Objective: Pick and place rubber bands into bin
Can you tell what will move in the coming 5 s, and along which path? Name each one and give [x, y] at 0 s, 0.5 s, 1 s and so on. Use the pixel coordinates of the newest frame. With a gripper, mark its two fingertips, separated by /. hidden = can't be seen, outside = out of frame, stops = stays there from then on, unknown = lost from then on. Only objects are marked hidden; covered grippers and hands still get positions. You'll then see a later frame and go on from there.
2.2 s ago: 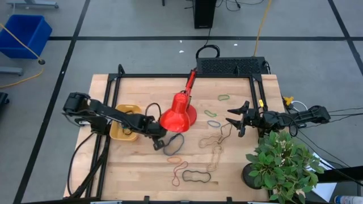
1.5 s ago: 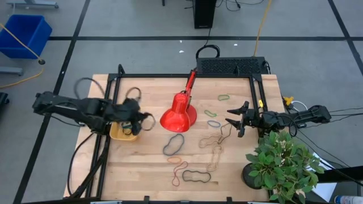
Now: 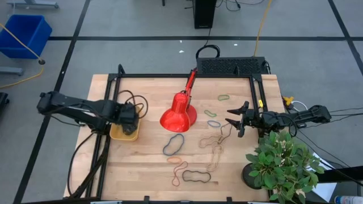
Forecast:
robot's left gripper: [128, 118]/[128, 118] [128, 121]/[128, 122] [126, 123]/[126, 124] [127, 122]/[128, 124] [126, 120]/[130, 124] [137, 120]/[141, 126] [156, 126]/[159, 132] [165, 139]/[169, 145] [167, 143]/[170, 149] [167, 144]/[168, 146] [164, 147]/[164, 147]

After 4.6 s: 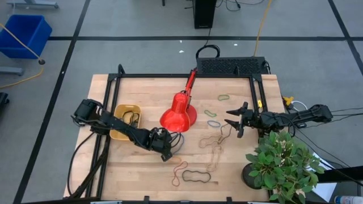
large blue rubber band: [174, 144] [173, 144] [152, 134] [134, 117] [132, 120] hidden hidden hidden [128, 126] stops
robot's left gripper: [167, 144]/[168, 146] [163, 146]/[163, 147] [147, 129]/[148, 129] [132, 113]/[132, 113] [124, 116]/[124, 116] [126, 123]/[126, 124] [127, 123]/[128, 123] [125, 122]/[129, 125] [134, 119]/[138, 125] [156, 132]/[157, 140] [168, 146]/[167, 155]

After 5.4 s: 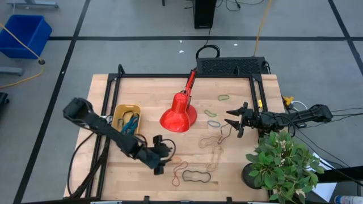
small orange rubber band: [174, 160] [174, 160] [174, 160] [174, 160] [174, 160] [172, 158] hidden hidden [134, 117] [134, 116] hidden
robot's left gripper: [171, 152]/[172, 160] [172, 151]/[174, 158] [172, 153]/[173, 161] [172, 159]/[172, 160] [173, 160]/[173, 160] [173, 157]/[173, 157] [150, 132]/[150, 132] [130, 121]/[130, 121] [126, 122]/[126, 122] [126, 121]/[127, 121] [124, 120]/[129, 123]

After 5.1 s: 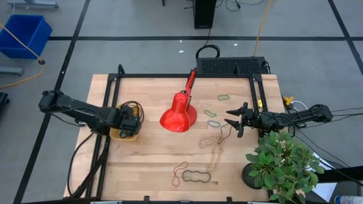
robot's left gripper: [125, 121]/[131, 124] [151, 126]/[154, 132] [168, 148]/[168, 154] [176, 163]/[175, 165] [174, 167]/[174, 167] [171, 163]/[171, 164] [168, 162]/[168, 163] stops
robot's right gripper: [225, 119]/[226, 112] [225, 119]/[226, 112] [225, 119]/[226, 112] [225, 118]/[227, 111] [226, 118]/[227, 110] [218, 123]/[219, 115] [200, 140]/[199, 131] [191, 150]/[190, 141] [188, 147]/[188, 138] [189, 150]/[187, 142] [185, 160]/[181, 152]

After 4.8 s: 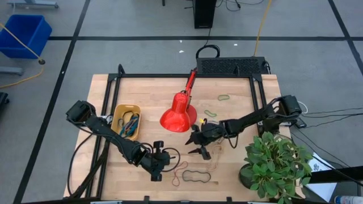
red rubber band: [179, 173] [179, 173] [179, 173] [179, 173] [179, 173] [179, 173] [179, 172] [181, 165] [181, 159] [180, 156] [180, 155]
robot's left gripper: [169, 161]/[169, 163] [167, 161]/[167, 163] [164, 160]/[164, 162] [165, 160]/[165, 161] [165, 160]/[165, 162] [165, 160]/[165, 162] [165, 160]/[165, 162] [168, 162]/[168, 163] [171, 156]/[171, 158] [174, 150]/[175, 158] [178, 147]/[180, 154]
robot's right gripper: [187, 153]/[184, 145] [180, 167]/[177, 160] [178, 163]/[176, 155] [183, 165]/[180, 157] [184, 163]/[181, 157] [183, 164]/[181, 159] [186, 162]/[186, 162] [183, 158]/[183, 158] [179, 150]/[179, 150] stops

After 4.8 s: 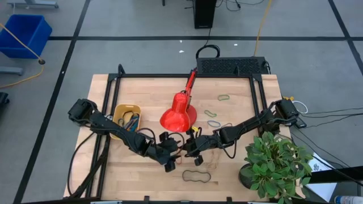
red rubber band: [180, 155] [179, 154] [175, 152] [159, 139] [143, 126] [134, 119] [135, 121] hidden hidden hidden hidden
robot's left gripper: [179, 148]/[181, 156] [179, 149]/[179, 151] [177, 150]/[177, 150] [167, 146]/[167, 146] [140, 127]/[140, 127] [125, 118]/[125, 118] [128, 125]/[128, 125] [128, 129]/[128, 130] [128, 129]/[128, 130] [124, 127]/[129, 132] [128, 129]/[133, 135]
robot's right gripper: [179, 147]/[179, 147] [179, 147]/[179, 147] [179, 148]/[178, 147] [180, 151]/[179, 144] [181, 151]/[180, 144] [181, 151]/[180, 144] [181, 152]/[180, 145] [181, 152]/[180, 145] [182, 158]/[181, 151] stops

